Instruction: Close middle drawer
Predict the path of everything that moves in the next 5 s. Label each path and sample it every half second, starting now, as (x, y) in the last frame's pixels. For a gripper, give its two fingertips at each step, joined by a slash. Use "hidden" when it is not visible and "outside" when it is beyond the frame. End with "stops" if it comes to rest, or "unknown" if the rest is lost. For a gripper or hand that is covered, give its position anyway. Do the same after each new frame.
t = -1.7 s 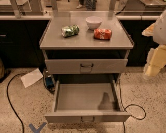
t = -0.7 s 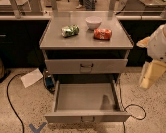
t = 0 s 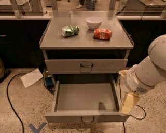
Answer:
robot gripper with yellow fingers: (119, 72)/(122, 115) (115, 76)/(117, 117) (107, 86)/(108, 123) (96, 99)/(96, 131) (92, 103)/(91, 132) (92, 108)/(91, 132) (90, 115)/(90, 130) (89, 124)/(89, 128) (90, 132)/(90, 132) (89, 132)/(89, 132) (85, 132)/(85, 132)

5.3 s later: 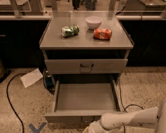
grey drawer with metal handle: (86, 101) (86, 101) (86, 100) (86, 99) (86, 96) (86, 93) (86, 91) (86, 91) (86, 89) (86, 86) (86, 84)
robot gripper with yellow fingers: (82, 132)/(82, 132) (81, 130)/(81, 132) (80, 125)/(81, 128) (80, 124)/(81, 127) (81, 121)/(81, 123) (81, 116)/(82, 119) (81, 111)/(82, 114) (81, 111)/(82, 113) (82, 108)/(82, 110) (82, 105)/(83, 107) (82, 101)/(83, 103)

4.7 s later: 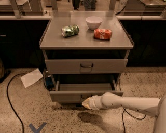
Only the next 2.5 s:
grey drawer with metal handle: (86, 85) (86, 84) (86, 82) (86, 81) (85, 79) (85, 77)
robot gripper with yellow fingers: (82, 103)/(83, 105) (82, 100)/(83, 102) (82, 96)/(83, 98) (83, 92)/(83, 94) (83, 90)/(84, 91) (83, 87)/(84, 89)

